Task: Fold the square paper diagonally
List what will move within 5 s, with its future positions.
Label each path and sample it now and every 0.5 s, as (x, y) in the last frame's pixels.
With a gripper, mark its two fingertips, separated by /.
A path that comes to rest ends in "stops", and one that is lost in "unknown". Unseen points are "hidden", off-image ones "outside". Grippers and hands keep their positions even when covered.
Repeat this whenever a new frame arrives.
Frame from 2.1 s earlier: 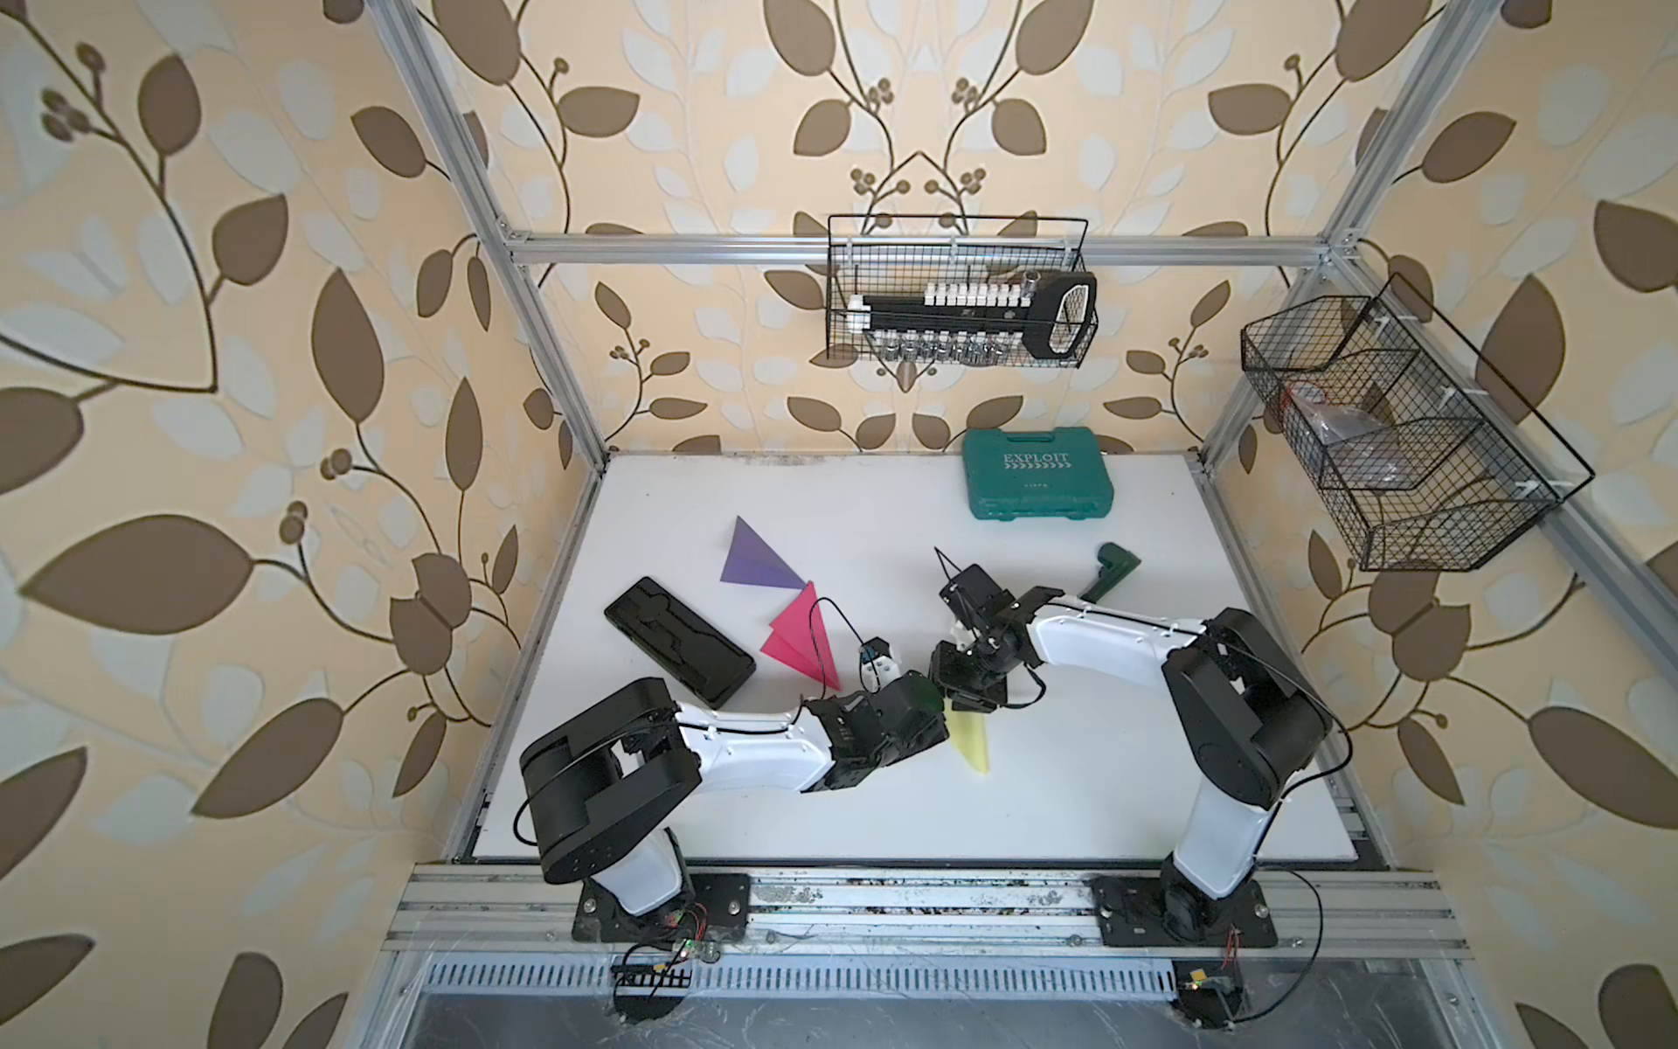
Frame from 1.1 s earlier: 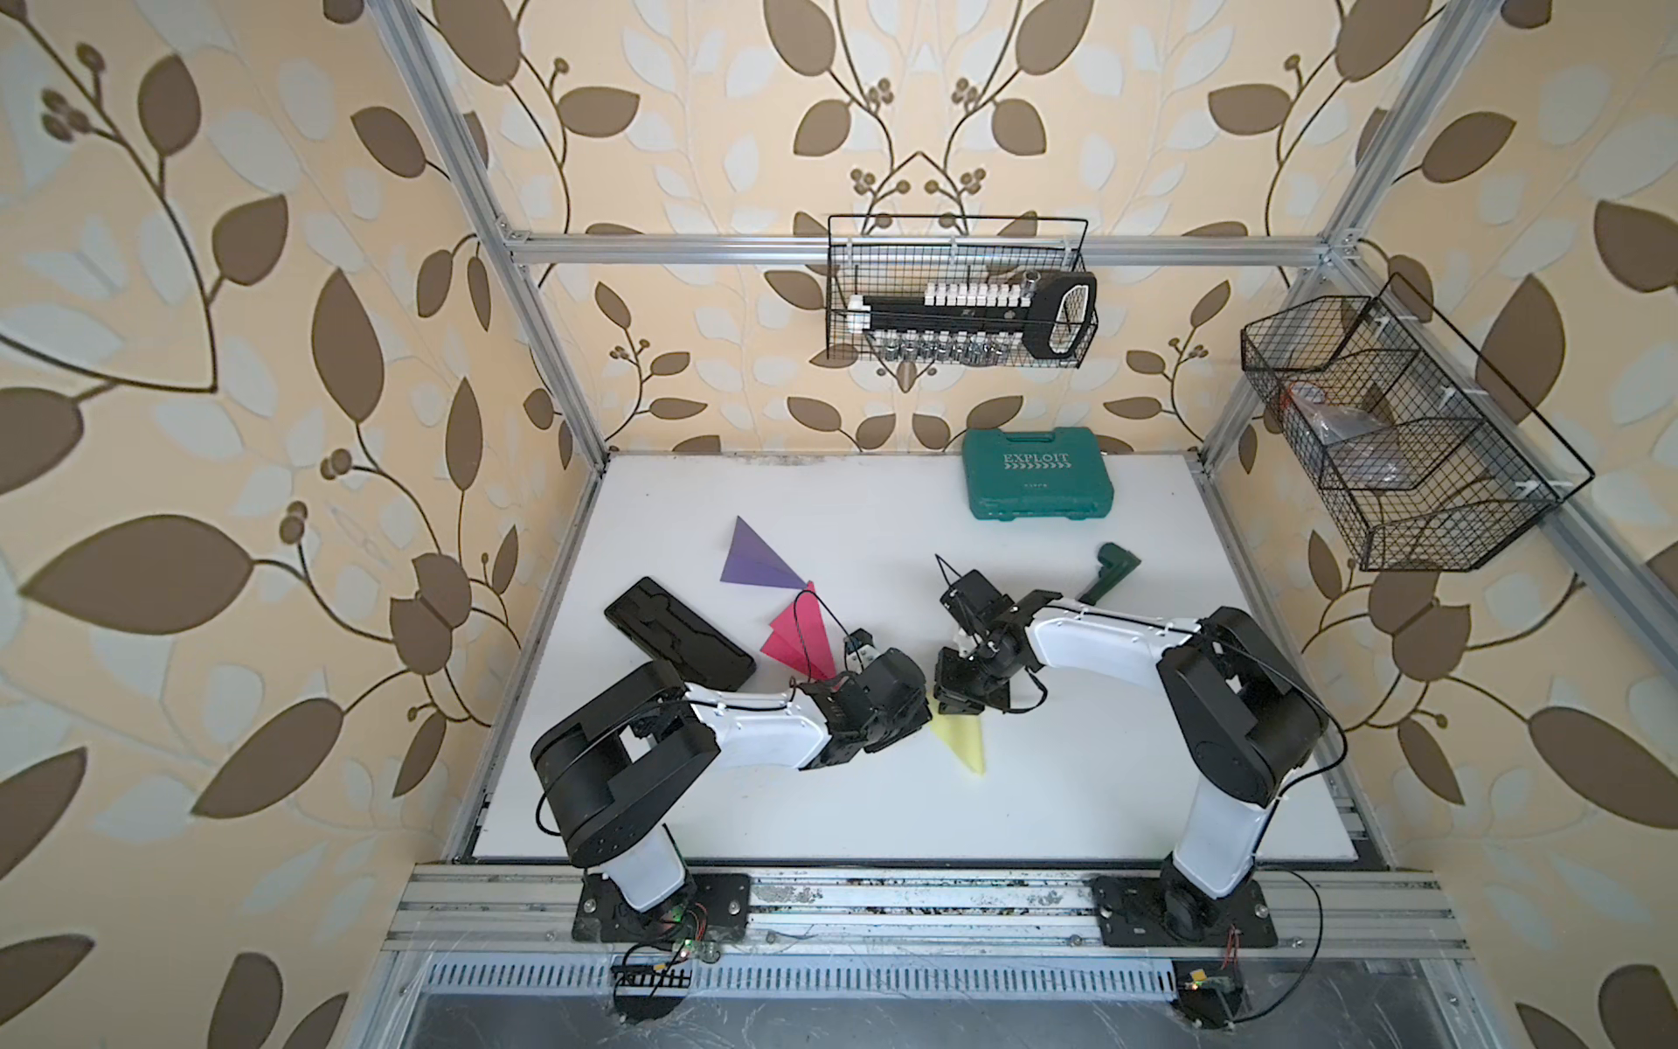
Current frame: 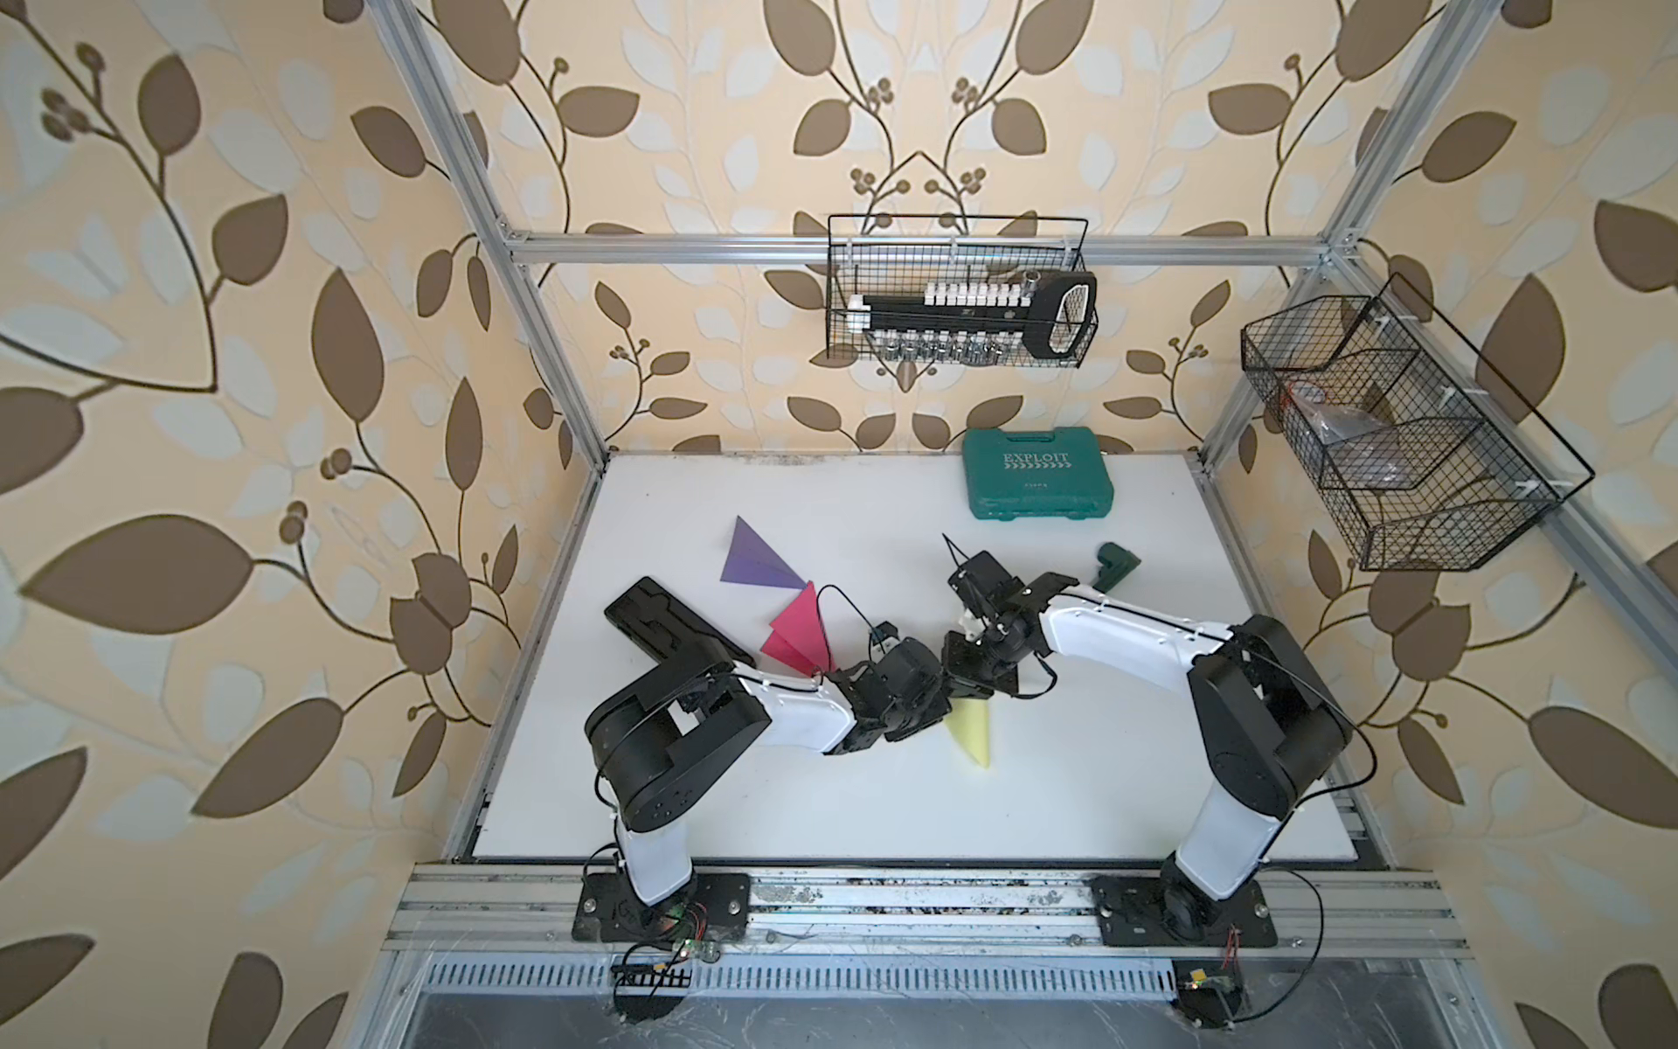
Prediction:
robot's right gripper: (946, 691)/(950, 693) (963, 672)/(964, 672) (965, 691)/(966, 692) (980, 696)/(981, 697) (984, 702)/(985, 703) (991, 703)/(992, 703) (1002, 701)/(1002, 701) (992, 689)/(993, 690) (983, 713)/(984, 713) (990, 726)/(991, 726) (1002, 730)/(1003, 730)

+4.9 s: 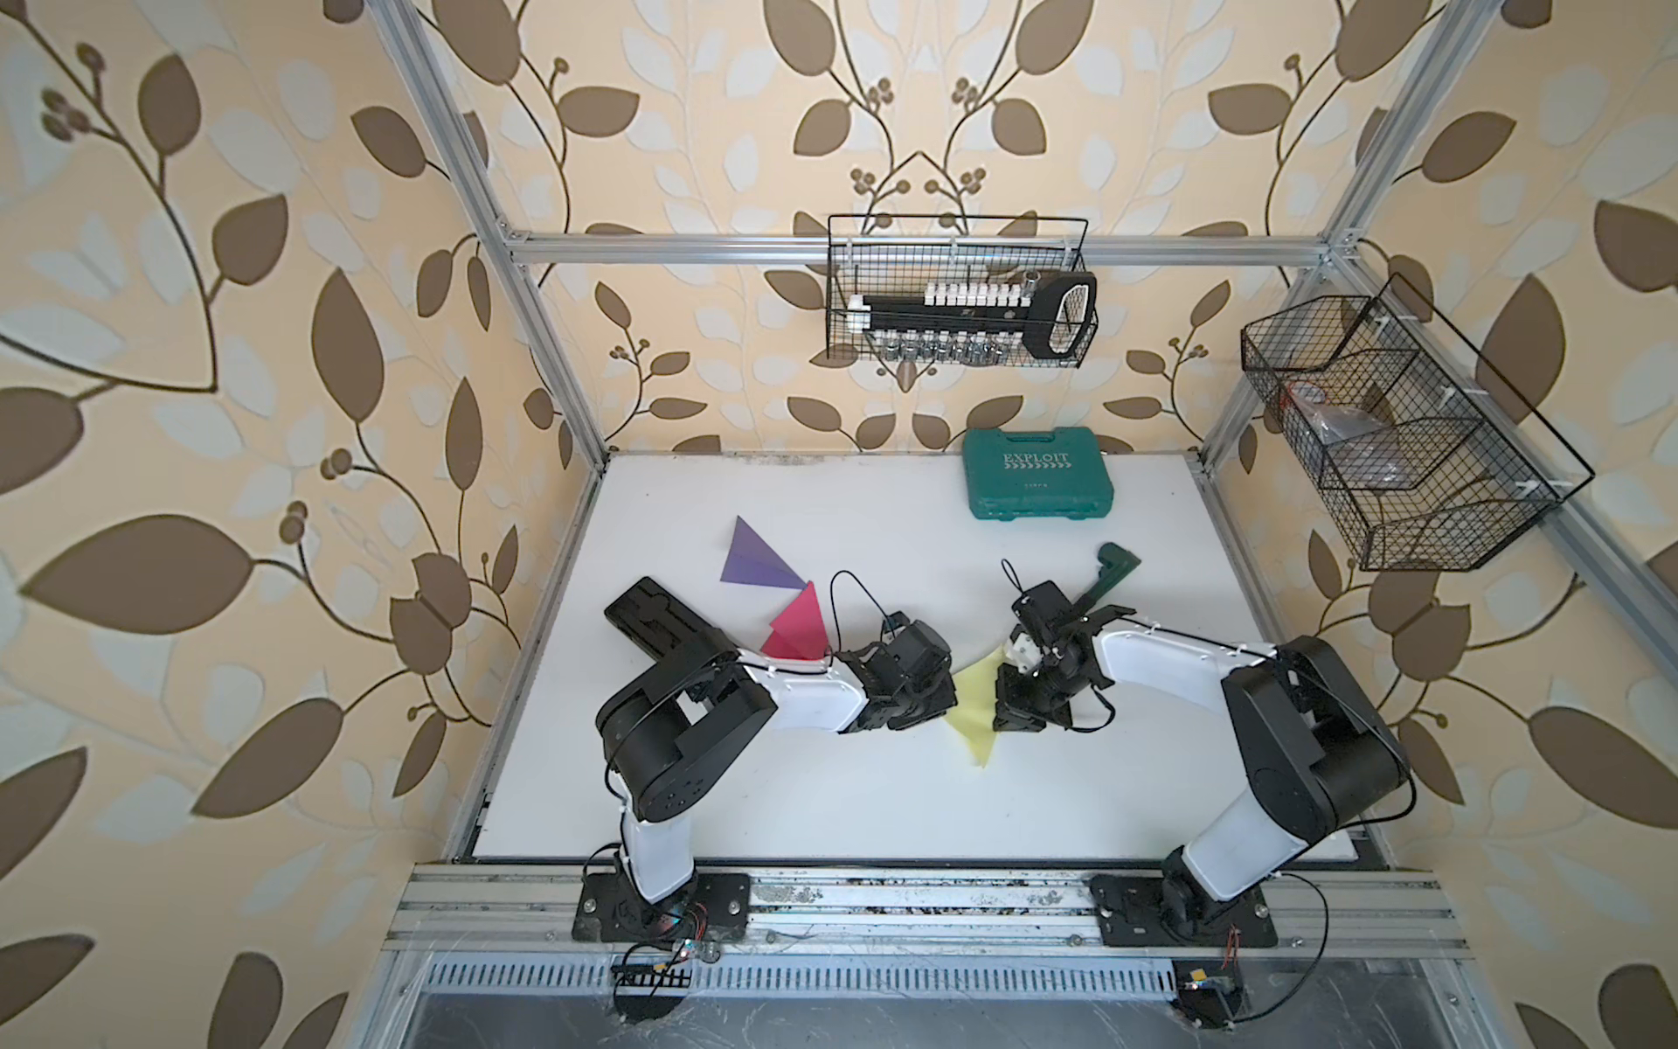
robot's right gripper: (998, 728)/(998, 728) (995, 716)/(996, 716) (979, 729)/(980, 729) (985, 748)/(986, 748) (978, 719)/(979, 719) (971, 744)/(971, 744) (984, 766)/(985, 766) (984, 689)/(985, 689) (988, 699)/(989, 699) stops

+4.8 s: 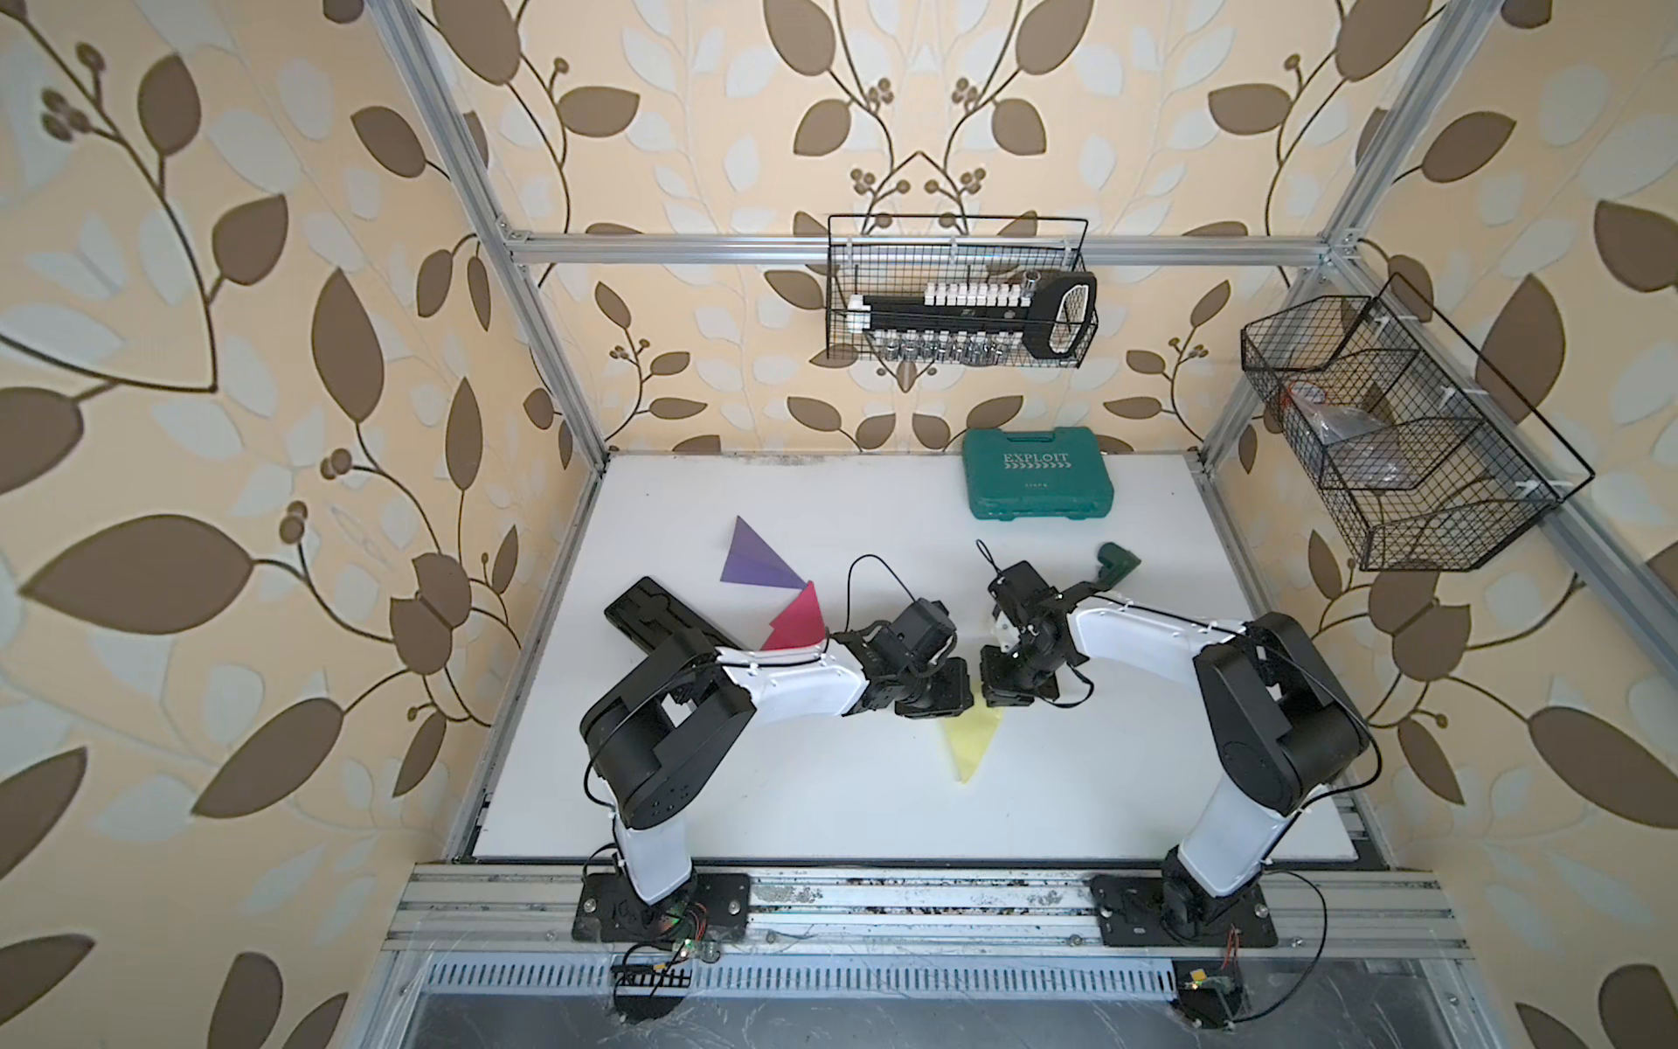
robot's left gripper: (966, 702)/(972, 701) (982, 728)/(983, 728) (986, 750)/(987, 750) stops
robot's right gripper: (990, 704)/(990, 704) (989, 703)/(990, 704) (992, 702)/(993, 703) (1012, 697)/(1013, 697) (1028, 685)/(1029, 685) (1002, 704)/(1003, 704) (1002, 723)/(1003, 722) (1010, 720)/(1011, 720) (1031, 708)/(1032, 708) (1044, 697)/(1045, 697) (1050, 674)/(1051, 674)

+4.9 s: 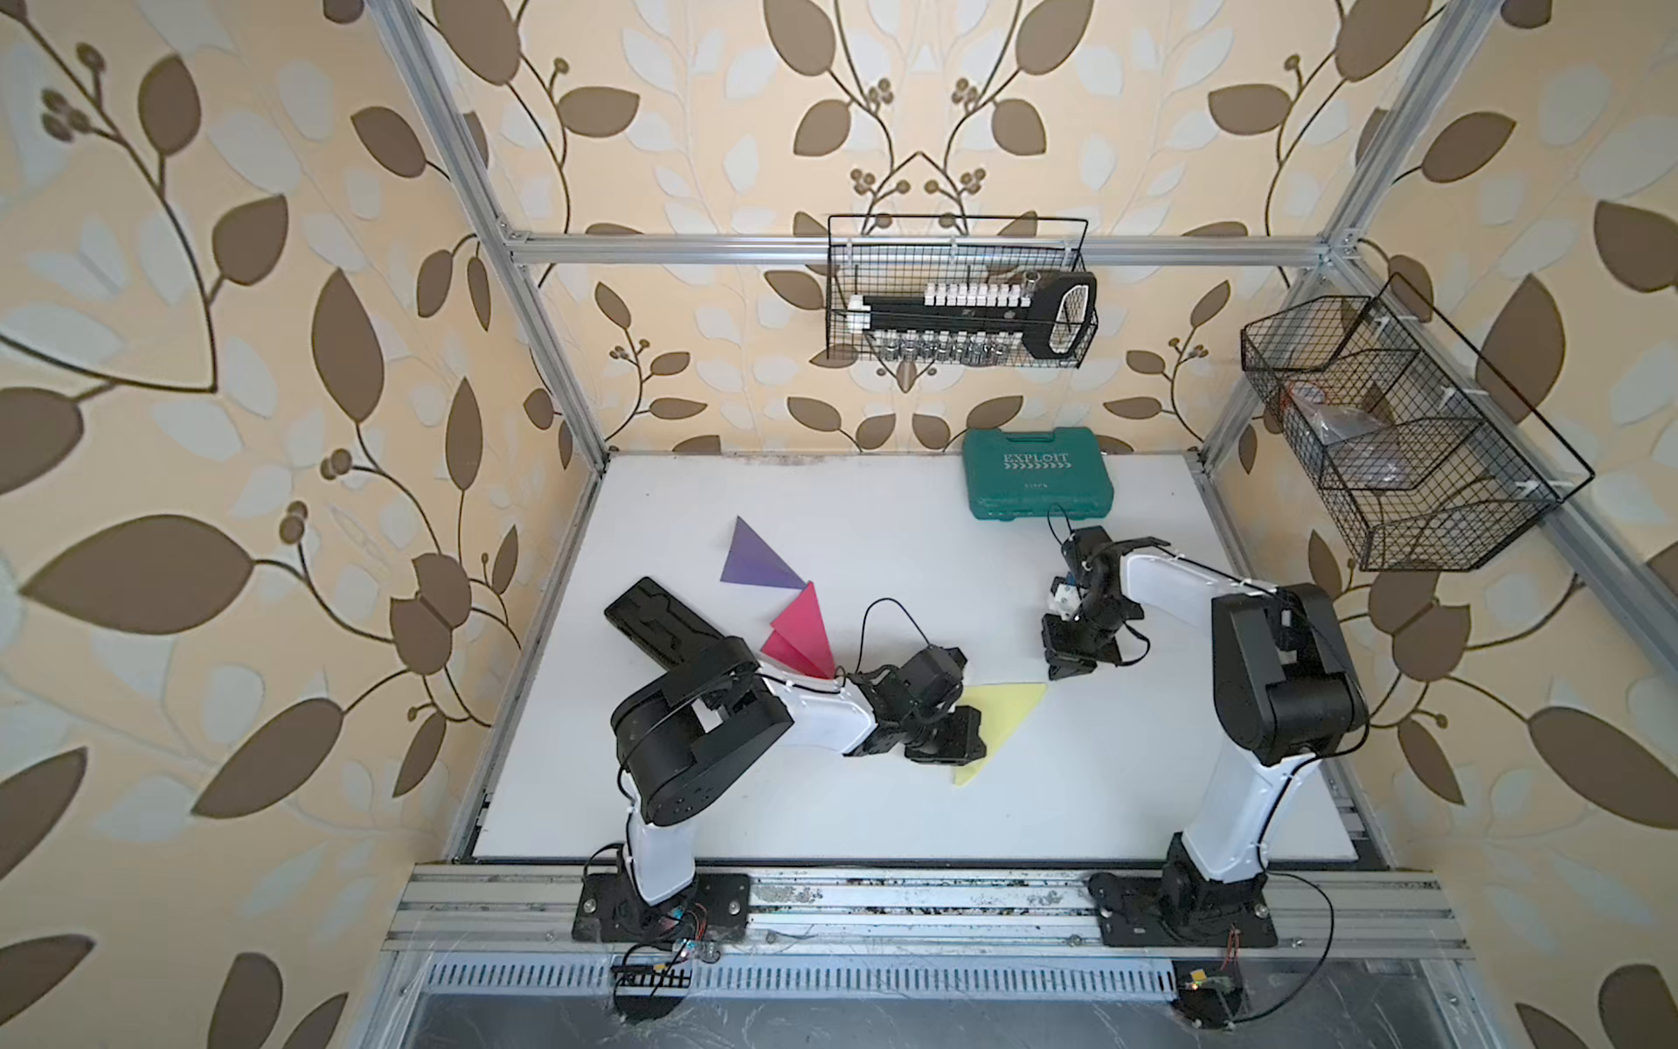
yellow paper: (989, 719) (985, 720) (981, 722) (978, 724) (976, 724) (974, 724) (973, 724) (977, 694) (991, 672) stops
robot's left gripper: (981, 753)/(982, 753) (980, 753)/(981, 753) (980, 753)/(980, 753) (980, 754)/(981, 754) (978, 760)/(979, 760) (970, 774)/(970, 774) (963, 782)/(964, 782) (946, 799)/(947, 799) (880, 741)/(881, 741) (759, 607)/(793, 608) (681, 624)/(729, 618)
robot's right gripper: (1051, 676)/(1052, 676) (1019, 707)/(1020, 707) (1002, 725)/(1003, 725) (1001, 730)/(1002, 730) (1001, 729)/(1002, 729) (1002, 728)/(1002, 728) (1002, 727)/(1003, 728) (1002, 710)/(1002, 710) (998, 619)/(1003, 621) (1054, 586)/(1105, 593) (1104, 600)/(1168, 606)

